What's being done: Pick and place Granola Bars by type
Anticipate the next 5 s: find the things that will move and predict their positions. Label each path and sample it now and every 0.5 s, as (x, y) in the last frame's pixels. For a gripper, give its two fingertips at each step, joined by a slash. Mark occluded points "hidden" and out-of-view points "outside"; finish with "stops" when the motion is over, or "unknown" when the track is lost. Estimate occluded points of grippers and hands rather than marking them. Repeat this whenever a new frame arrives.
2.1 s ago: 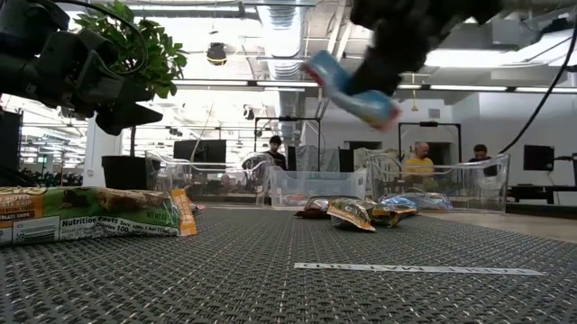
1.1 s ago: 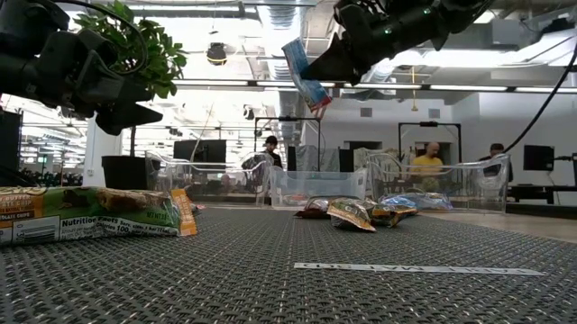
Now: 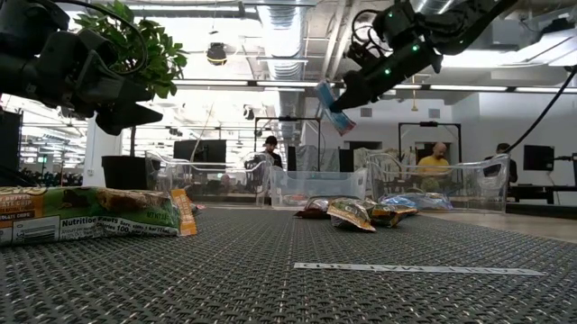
blue snack bar with red ends: (334, 108) (331, 117) (328, 133) (324, 149) (323, 168) (323, 175) (317, 193) stops
robot's right gripper: (330, 108)/(330, 108) (333, 114)/(333, 113) (334, 130)/(334, 130) (326, 148)/(326, 147) (324, 171)/(324, 171) (325, 174)/(323, 172) (326, 175)/(323, 171) (324, 162)/(322, 158) (338, 126)/(336, 126) (371, 123)/(362, 124) (355, 135)/(344, 134)

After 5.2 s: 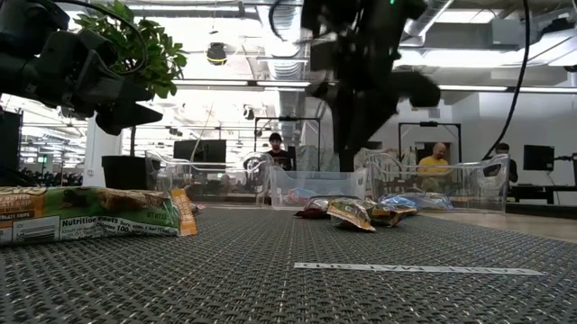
red and silver snack bar: (330, 207) (330, 207) (331, 207) (331, 207) (330, 205) (327, 201) (320, 176) (307, 144) (293, 118) (292, 112) (307, 124)
robot's right gripper: (349, 155)/(339, 153) (340, 182)/(321, 174) (341, 200)/(323, 192) (338, 213)/(326, 208) (333, 212)/(329, 210) (330, 204)/(330, 204) (321, 171)/(321, 171) (309, 142)/(309, 142) (288, 114)/(288, 114) (292, 112)/(292, 112) (306, 123)/(306, 123)

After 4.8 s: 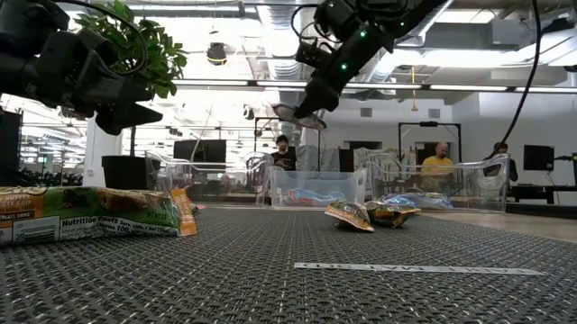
red and silver snack bar: (298, 117) (313, 137) (317, 162) (316, 186) (315, 193) stops
robot's right gripper: (297, 115)/(297, 115) (314, 146)/(314, 146) (319, 165)/(319, 165) (316, 165)/(317, 164) (315, 166)/(317, 164) (303, 146)/(305, 145) (329, 129)/(330, 129) (394, 137)/(395, 141) (435, 131)/(430, 136) (457, 130)/(449, 135) (467, 130)/(458, 135)

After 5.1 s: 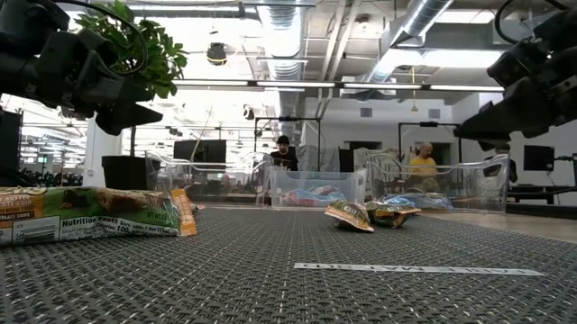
robot's left gripper: (162, 118)/(151, 100) (162, 118)/(151, 100) (162, 118)/(151, 100) (163, 115)/(152, 95) (164, 102)/(155, 73) (175, 120)/(171, 105) (188, 132)/(178, 124) (161, 145)/(130, 137) (148, 162)/(148, 142) (151, 181)/(156, 178) (140, 206)/(147, 214)

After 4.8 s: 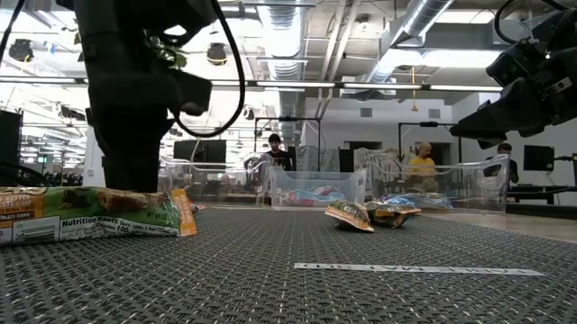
red and silver snack bar: (151, 211) (148, 211) (144, 211) (143, 210) (160, 198) (225, 150) (274, 84) (272, 81) (269, 95) (287, 107) (308, 133)
robot's left gripper: (142, 200)/(149, 204) (134, 207)/(140, 215) (133, 209)/(136, 214) (131, 211)/(132, 213) (145, 211)/(146, 211) (228, 168)/(228, 168) (284, 80)/(285, 80) (274, 81)/(275, 81) (273, 94)/(274, 94) (290, 107)/(291, 107) (317, 129)/(317, 130)

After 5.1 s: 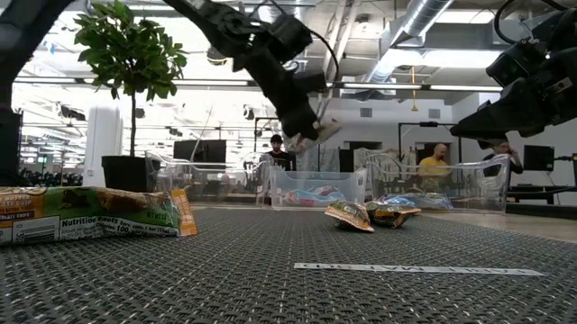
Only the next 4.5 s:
red and silver snack bar: (313, 138) (313, 161) (313, 162) (315, 177) (317, 193) stops
robot's left gripper: (317, 137)/(317, 137) (315, 161)/(315, 161) (315, 161)/(315, 162) (314, 160)/(315, 164) (319, 150)/(320, 155) (321, 133)/(321, 138) (299, 128)/(301, 131) (258, 127)/(266, 128) (160, 124)/(173, 125) (112, 114)/(127, 118)

